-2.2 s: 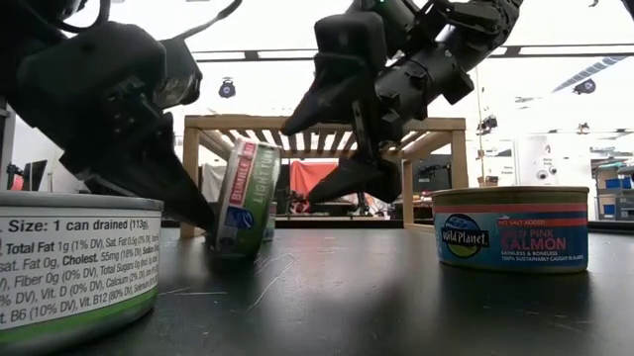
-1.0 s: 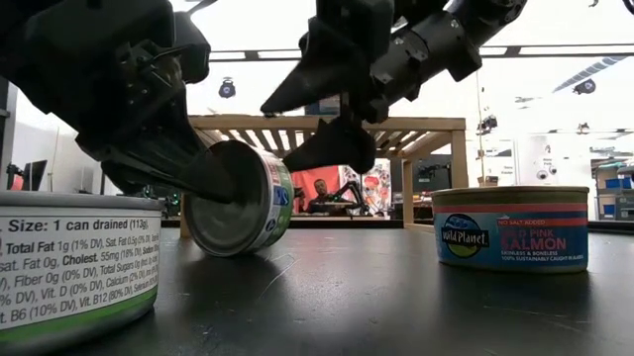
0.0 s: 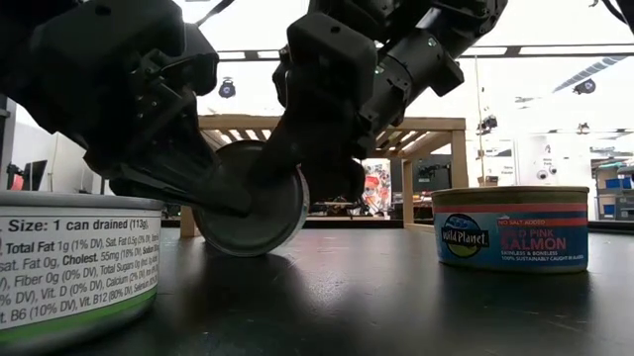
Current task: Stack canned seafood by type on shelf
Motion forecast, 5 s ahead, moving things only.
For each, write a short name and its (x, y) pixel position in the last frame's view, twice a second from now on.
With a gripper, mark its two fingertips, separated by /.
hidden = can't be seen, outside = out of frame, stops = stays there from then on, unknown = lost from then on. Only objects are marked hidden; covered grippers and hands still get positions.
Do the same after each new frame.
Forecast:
green Bumble Bee tuna can: (250, 198) (278, 147) (309, 31) (330, 34) (362, 70) (376, 105) (379, 111) stops
left gripper: (250, 210)/(244, 214) (250, 187)/(243, 193) (231, 141)/(224, 149) (224, 143)/(218, 151) (220, 154)/(213, 161) (227, 154)/(220, 161) (232, 155)/(226, 162) stops
right gripper: (250, 181)/(280, 184) (278, 127)/(302, 141) (311, 6)/(323, 40) (338, 11)/(351, 40) (363, 57)/(373, 76) (373, 95)/(383, 112) (377, 100)/(388, 117) (377, 102)/(391, 118) stops

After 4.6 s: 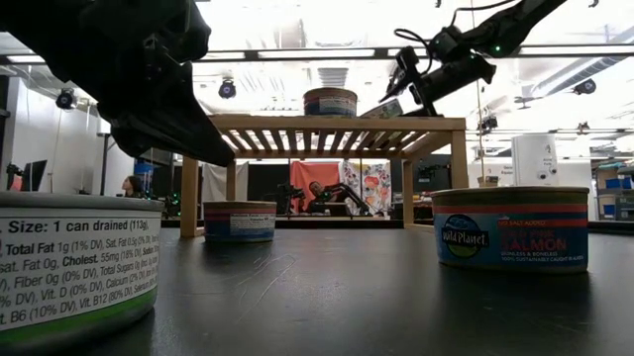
right gripper: (378, 102)/(394, 118) (378, 101)/(395, 119) (376, 95)/(399, 120) (374, 95)/(399, 120) (373, 95)/(399, 121) (375, 97)/(400, 121) (378, 99)/(402, 121) (381, 101)/(404, 122) (384, 102)/(408, 122) stops

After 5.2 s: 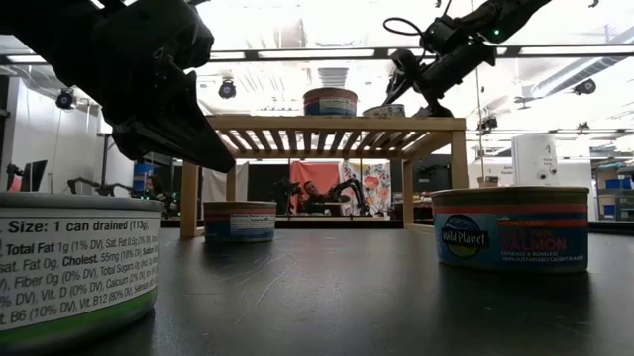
left gripper: (235, 164)/(228, 171) (235, 164)/(228, 171) (235, 164)/(228, 171) (234, 164)/(228, 171) (234, 164)/(227, 172) (220, 160)/(212, 167) (162, 73)/(153, 79) (107, 20)/(99, 25) (154, 12)/(145, 18) outside outside
right gripper: (382, 105)/(409, 122) (380, 107)/(408, 123) (378, 106)/(409, 123) (379, 103)/(408, 119) (381, 97)/(406, 113) (395, 34)/(404, 61) (428, 5)/(428, 35) (466, 10)/(466, 39) (510, 44)/(522, 61) (518, 144)/(526, 147) (519, 195)/(525, 192)

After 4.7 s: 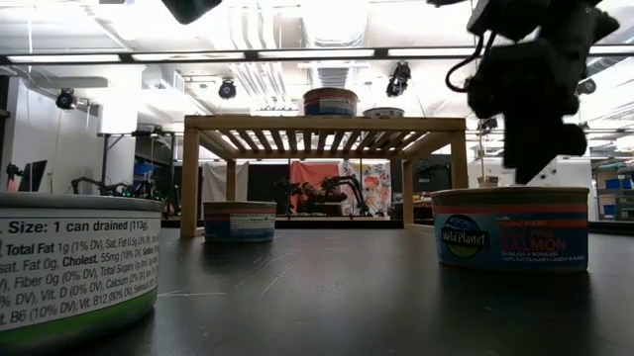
teal skipjack tuna can: hidden hidden hidden hidden (420, 230) (388, 231) (356, 231) (350, 231) stops
left gripper: outside outside (253, 3)/(248, 7) (253, 35)/(248, 42) (253, 79)/(247, 87) (280, 111)/(274, 119) (308, 143)/(302, 151) (317, 127)/(311, 137) (316, 136)/(309, 148) (313, 150)/(295, 176) (326, 159)/(298, 196)
right gripper: (521, 184)/(527, 181) (518, 202)/(524, 200) (503, 208)/(509, 206) (479, 198)/(485, 196) (436, 215)/(442, 213) (429, 197)/(435, 196) (422, 180)/(428, 178) (393, 175)/(399, 177) (378, 189)/(384, 191) (379, 205)/(385, 207) (378, 207)/(384, 209)

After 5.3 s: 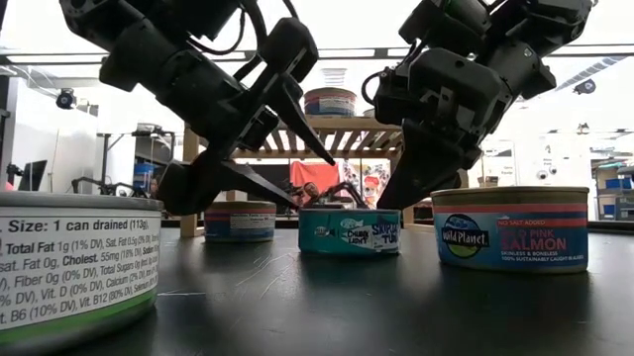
teal skipjack tuna can: (349, 231) (351, 221) (349, 213) (355, 201) (371, 202) (390, 203) (416, 204) (433, 205) (432, 205) (420, 205) (422, 205)
left gripper: (334, 164)/(299, 208) (332, 165)/(287, 222) (339, 162)/(292, 222) (368, 161)/(326, 228) (378, 163)/(340, 225) (390, 154)/(355, 210) (406, 122)/(370, 173) (415, 100)/(378, 144) (413, 96)/(375, 131) (410, 99)/(372, 131) (406, 104)/(368, 130)
right gripper: (377, 208)/(383, 210) (379, 208)/(385, 210) (380, 207)/(386, 209) (386, 211)/(392, 213) (386, 224)/(392, 226) (392, 219)/(398, 220) (414, 174)/(419, 176) (425, 154)/(430, 156) (420, 163)/(425, 165) (422, 157)/(427, 159) (438, 146)/(443, 148)

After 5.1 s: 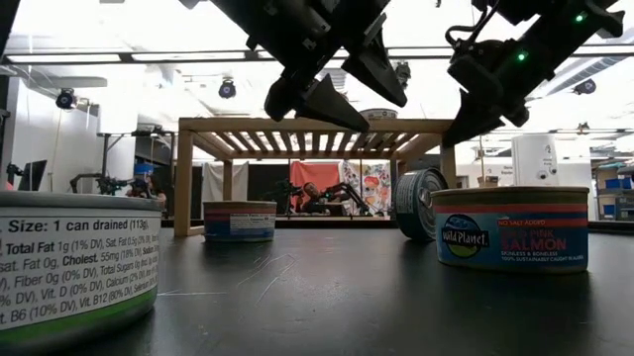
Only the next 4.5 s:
left gripper: (405, 105)/(368, 130) (414, 109)/(376, 131) (422, 113)/(384, 133) (430, 124)/(392, 140) (437, 159)/(399, 167) (448, 180)/(410, 178) (441, 187)/(404, 186) (436, 190)/(401, 192) (426, 199)/(399, 195) (428, 204)/(404, 198)
right gripper: (442, 143)/(447, 145) (444, 153)/(449, 156) (446, 163)/(451, 166) (448, 171)/(453, 174) stops

